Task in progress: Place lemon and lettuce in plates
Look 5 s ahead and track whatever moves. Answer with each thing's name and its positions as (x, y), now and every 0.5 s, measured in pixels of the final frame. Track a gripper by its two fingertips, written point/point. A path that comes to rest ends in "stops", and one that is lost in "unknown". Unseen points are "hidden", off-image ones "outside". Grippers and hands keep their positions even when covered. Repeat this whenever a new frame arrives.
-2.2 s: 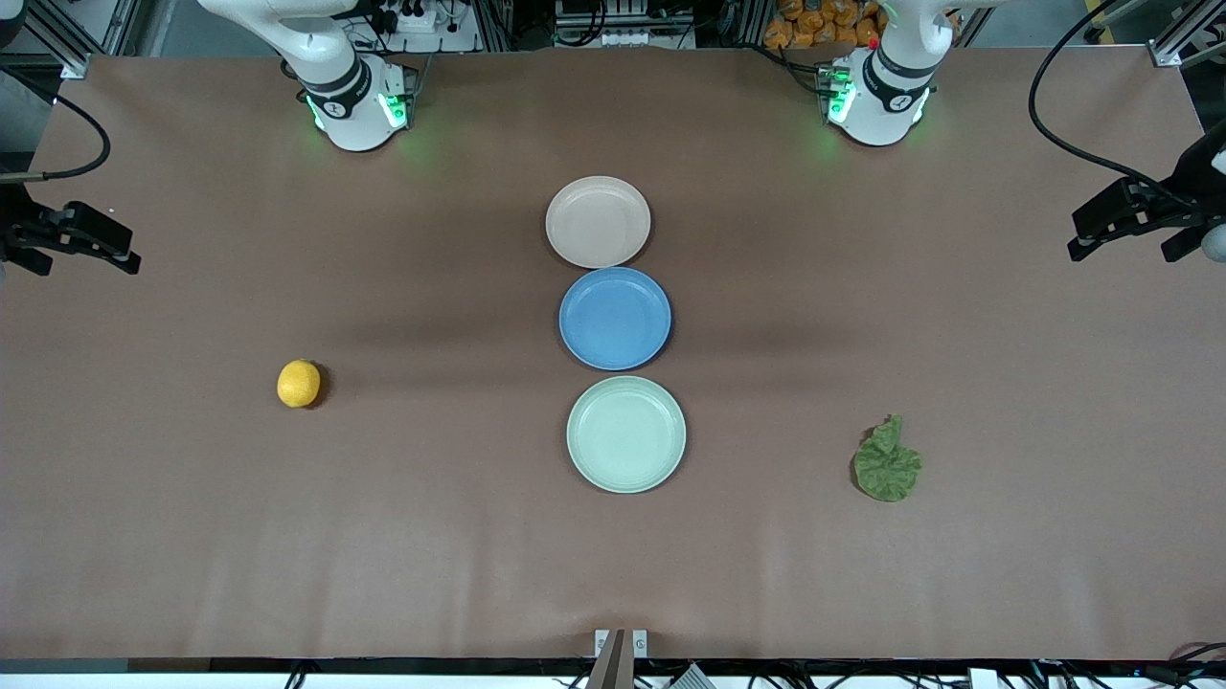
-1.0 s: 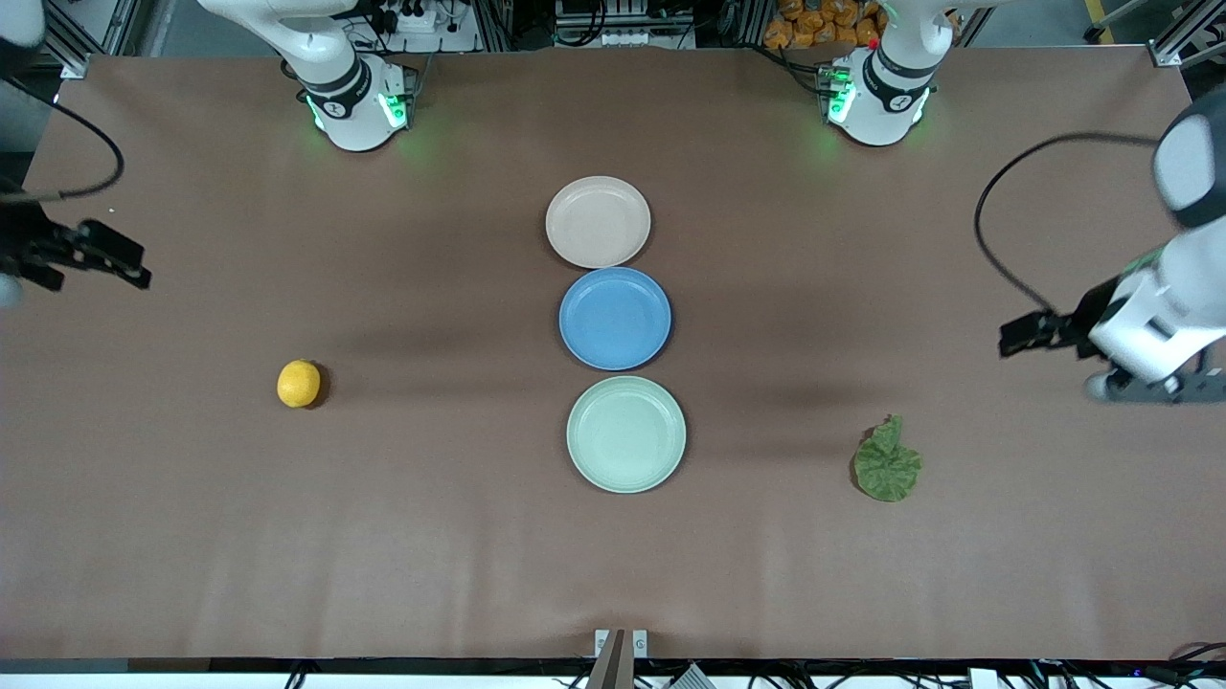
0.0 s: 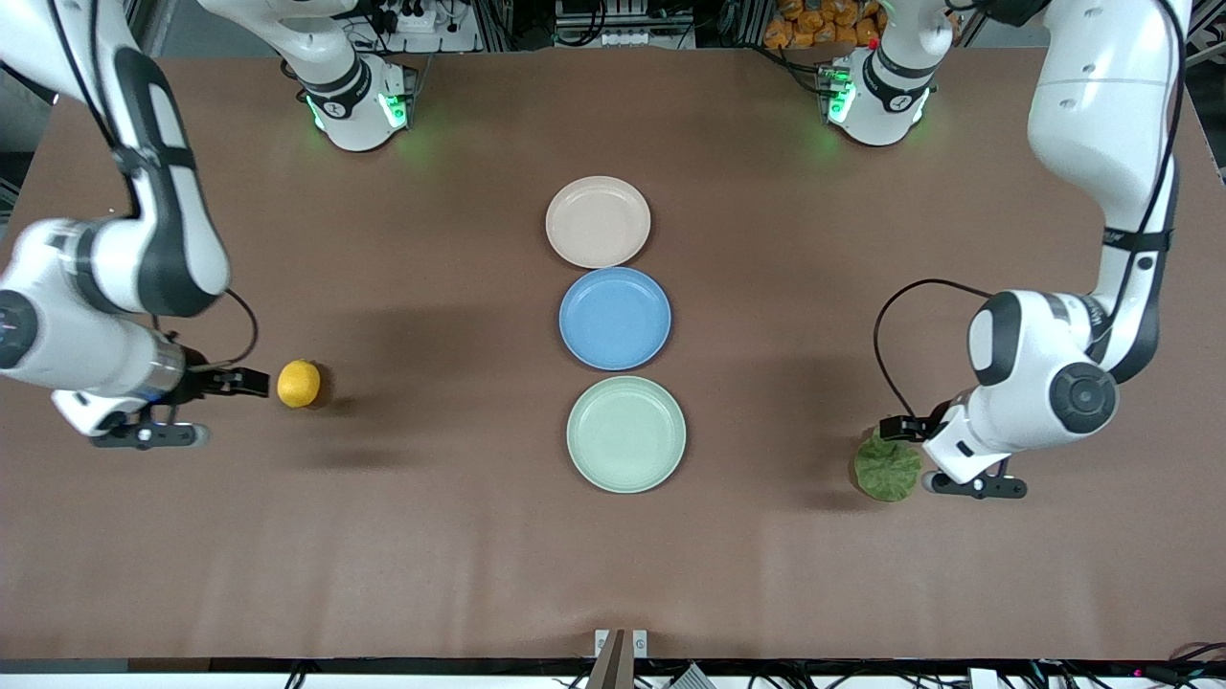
yellow lemon: (299, 383) (299, 383) (299, 383) (306, 383) (337, 365) (398, 331) (476, 290) (546, 251) (579, 232) stops
green lettuce leaf: (887, 461) (887, 461) (887, 461) (887, 466) (878, 475) (827, 478) (752, 473) (685, 459) (647, 446) stops
robot's left gripper: (886, 437)/(940, 440) (869, 439)/(913, 442) (863, 444)/(900, 446) (880, 450)/(890, 450) (879, 457)/(881, 457) (827, 457)/(830, 457) (753, 450)/(755, 450) (662, 437)/(664, 437) (632, 425)/(645, 425) (633, 436)/(684, 435) (704, 450)/(765, 444)
robot's right gripper: (206, 394)/(265, 392) (252, 388)/(304, 387) (267, 385)/(315, 386) (293, 378)/(329, 379) (323, 362)/(356, 364) (375, 327)/(408, 330) (477, 274)/(510, 283) (543, 229)/(573, 243) (580, 218)/(606, 234) (580, 213)/(614, 240) (564, 242)/(600, 270)

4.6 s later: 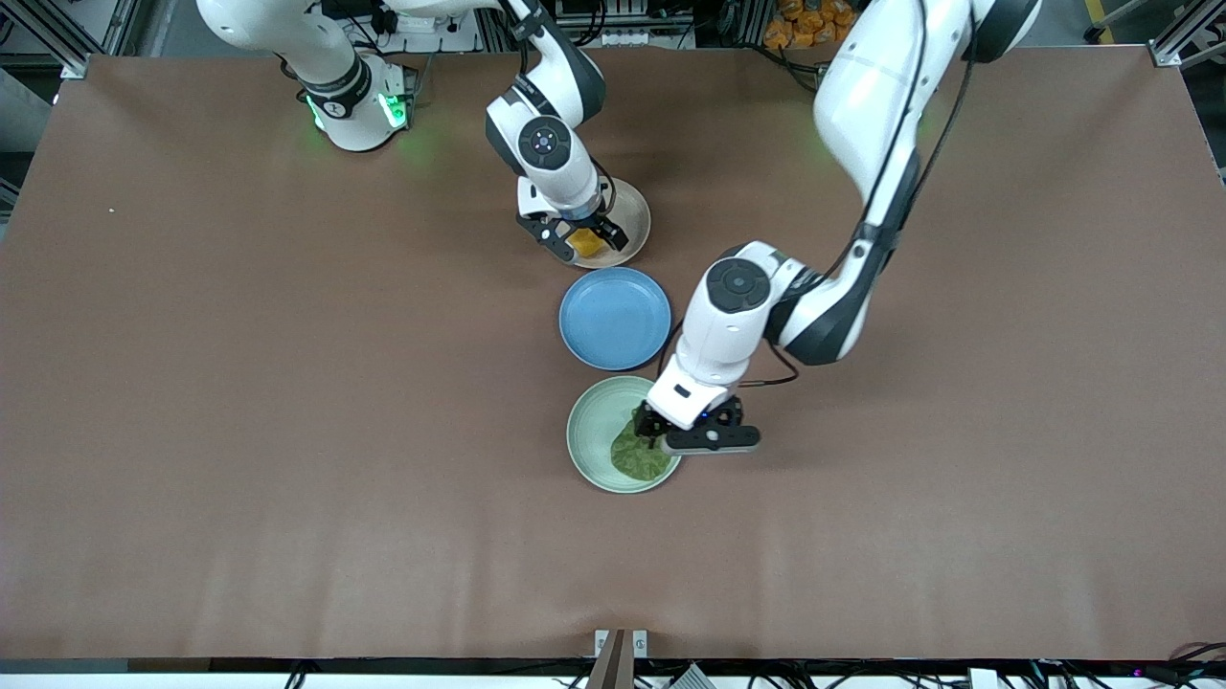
robot's left gripper: (649, 443)/(705, 440) (738, 452)/(801, 445) (839, 404)/(911, 395) (936, 354)/(1016, 351) (1028, 322)/(1107, 315) (1065, 285)/(1148, 278) (1038, 261)/(1121, 258) (1049, 242)/(1134, 242) stops
robot's right gripper: (581, 216)/(615, 243) (541, 257)/(579, 285) (437, 314)/(482, 335) (328, 350)/(377, 360) (267, 353)/(323, 352) (194, 336)/(260, 329) (115, 305)/(194, 298) (78, 265)/(162, 259) (74, 262)/(157, 256) stops

